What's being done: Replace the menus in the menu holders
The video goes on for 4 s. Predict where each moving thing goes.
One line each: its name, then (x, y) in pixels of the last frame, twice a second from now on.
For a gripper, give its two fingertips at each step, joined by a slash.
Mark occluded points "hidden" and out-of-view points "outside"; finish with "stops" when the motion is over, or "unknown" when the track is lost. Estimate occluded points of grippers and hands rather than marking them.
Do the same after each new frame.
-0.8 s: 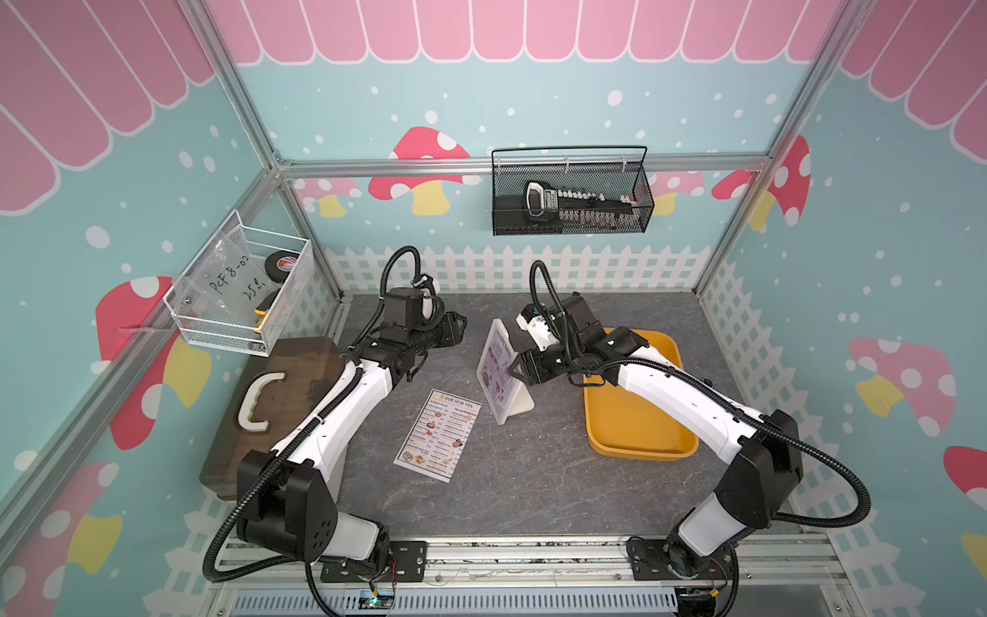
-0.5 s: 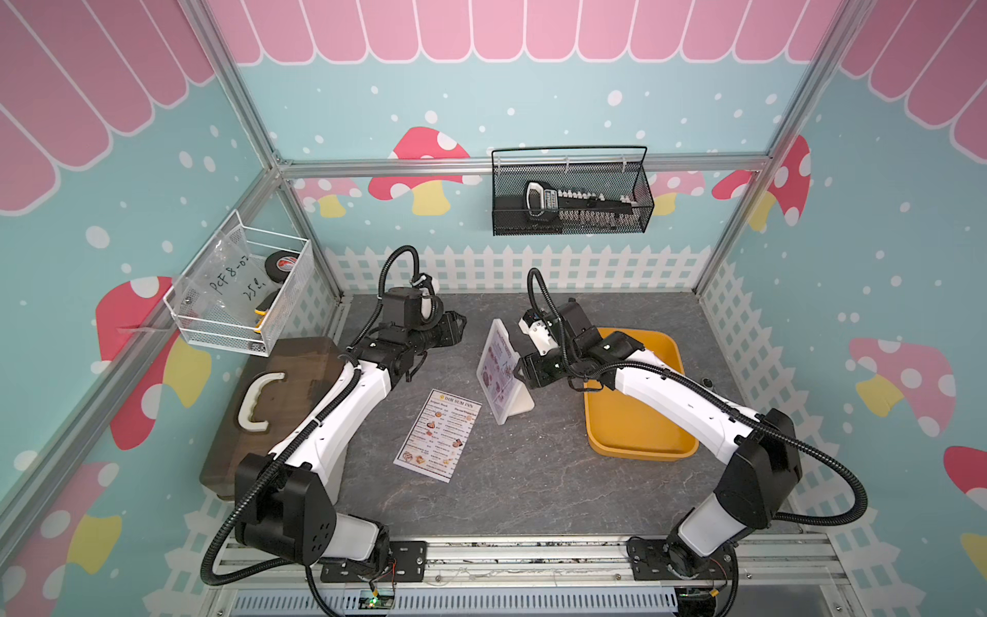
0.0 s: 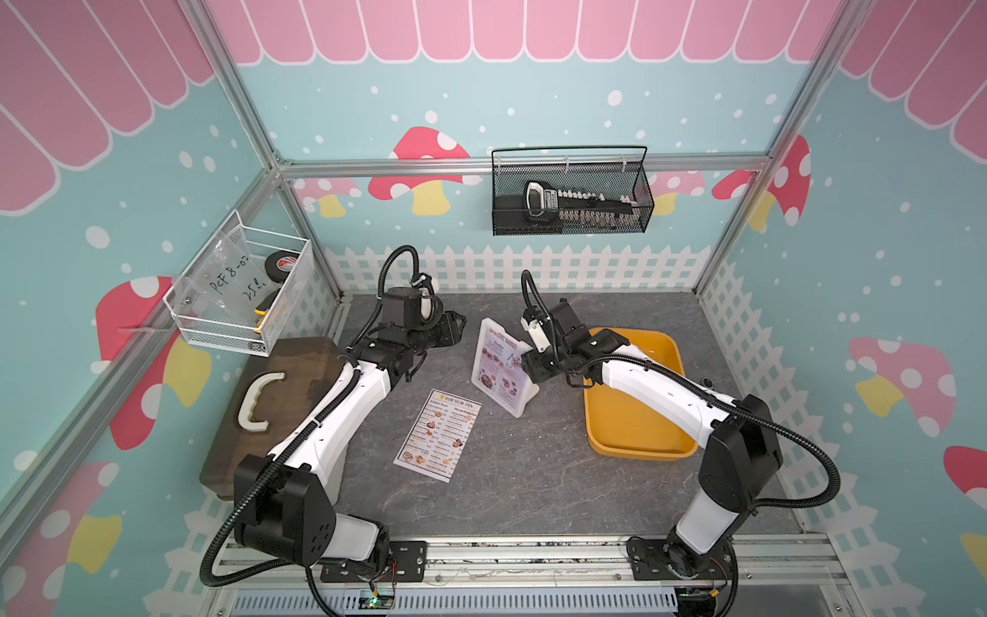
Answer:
white menu holder with pink menu: (504, 369) (509, 363) (514, 358) (518, 353) stops
robot's left gripper: (448, 322)/(465, 320) (443, 323)/(461, 321) (457, 331)/(474, 330) (478, 379)/(496, 378) (471, 365)/(487, 362) (478, 369)/(494, 367) (477, 364)/(494, 361) (455, 361)/(483, 356) (377, 379)/(414, 374)
robot's right gripper: (524, 366)/(544, 356) (532, 345)/(554, 336) (546, 327)/(568, 318) (568, 326)/(590, 320) (572, 328)/(595, 323) (575, 327)/(599, 323) (588, 328)/(613, 325) (609, 342)/(646, 342) (649, 385)/(689, 388)

